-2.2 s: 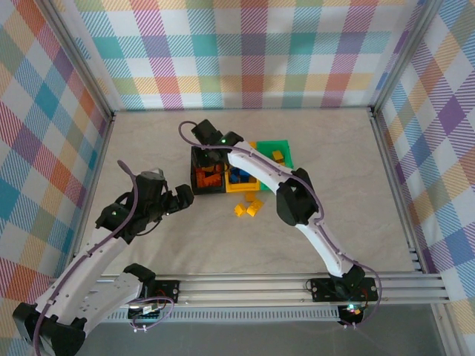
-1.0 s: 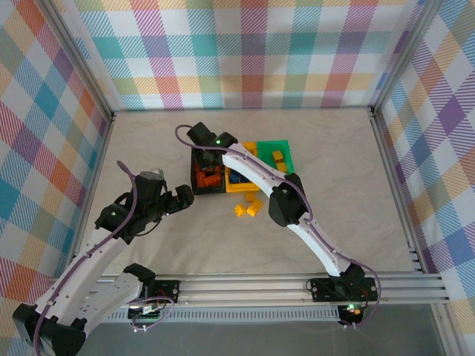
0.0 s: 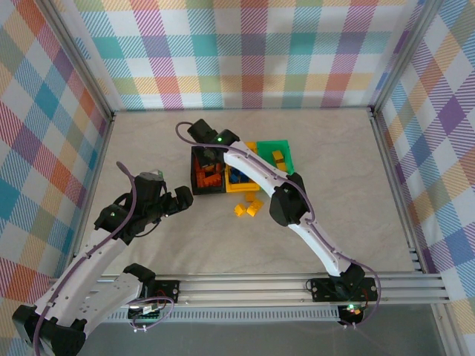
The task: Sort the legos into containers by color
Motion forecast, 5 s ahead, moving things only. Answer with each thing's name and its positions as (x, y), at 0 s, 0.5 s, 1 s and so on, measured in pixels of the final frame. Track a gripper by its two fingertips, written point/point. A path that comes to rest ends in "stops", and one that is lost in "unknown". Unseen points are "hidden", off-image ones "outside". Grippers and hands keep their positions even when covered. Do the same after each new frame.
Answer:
yellow lego brick: hidden (215, 158) hidden (271, 165) (270, 159) stops
yellow lego brick: (240, 210) (240, 210) (240, 210) (240, 210) (240, 210) (240, 210) (240, 211) hidden hidden hidden (302, 202)
robot's left gripper: (160, 204)/(186, 195) (159, 204)/(185, 194) (163, 203)/(189, 193) (182, 202)/(206, 195) (207, 209)/(230, 207) (228, 209)/(251, 211) (234, 207)/(245, 208) (239, 198)/(248, 199) (257, 161)/(275, 162) (218, 196)/(244, 196) (207, 205)/(233, 203)
robot's right gripper: (208, 158)/(208, 158) (211, 147)/(211, 147) (246, 154)/(246, 154) (277, 155)/(282, 156) (269, 161)/(289, 163) (277, 175)/(297, 177) (277, 174)/(297, 176) (281, 179)/(300, 181) (284, 189)/(305, 192) (295, 198)/(317, 203) (301, 197)/(312, 200)

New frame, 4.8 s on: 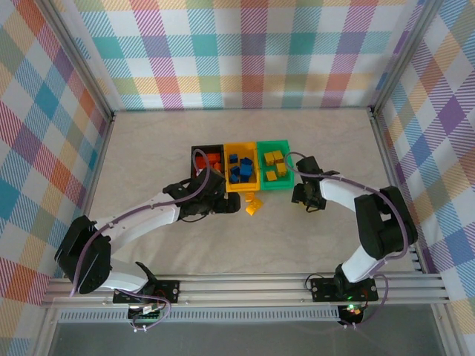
yellow lego brick: (302, 202) hidden hidden hidden hidden (269, 169) hidden hidden hidden (268, 168) (267, 168)
long yellow lego brick: (254, 207) (254, 207) (254, 207) (253, 207) (253, 207) (252, 207) hidden hidden hidden (275, 163) (275, 162)
robot's left gripper: (209, 204)/(234, 202) (207, 205)/(233, 202) (200, 207)/(225, 204) (191, 208)/(216, 204) (187, 210)/(212, 206) (186, 213)/(211, 208) (185, 213)/(210, 207) stops
robot's right gripper: (299, 199)/(315, 202) (301, 195)/(310, 197) (277, 161)/(287, 162) (261, 175)/(282, 176) (246, 213)/(271, 210) (246, 201)/(267, 200) (265, 209)/(272, 209) (270, 164)/(279, 165) (253, 182)/(276, 180) (243, 202)/(263, 198) (245, 197)/(254, 195)

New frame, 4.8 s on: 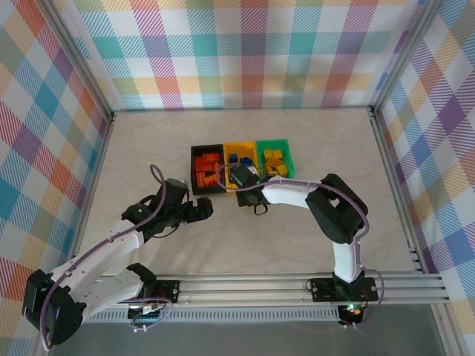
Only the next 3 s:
robot's left gripper: (183, 213)/(207, 207) (181, 213)/(206, 206) (177, 210)/(203, 203) (159, 185)/(187, 178) (138, 181)/(164, 174) (146, 182)/(171, 177) (146, 179)/(171, 174)
robot's right gripper: (244, 197)/(256, 195) (253, 198)/(260, 197) (263, 161)/(280, 161) (271, 153)/(297, 155) (296, 161)/(322, 168) (318, 171)/(343, 178) (317, 174)/(342, 176)

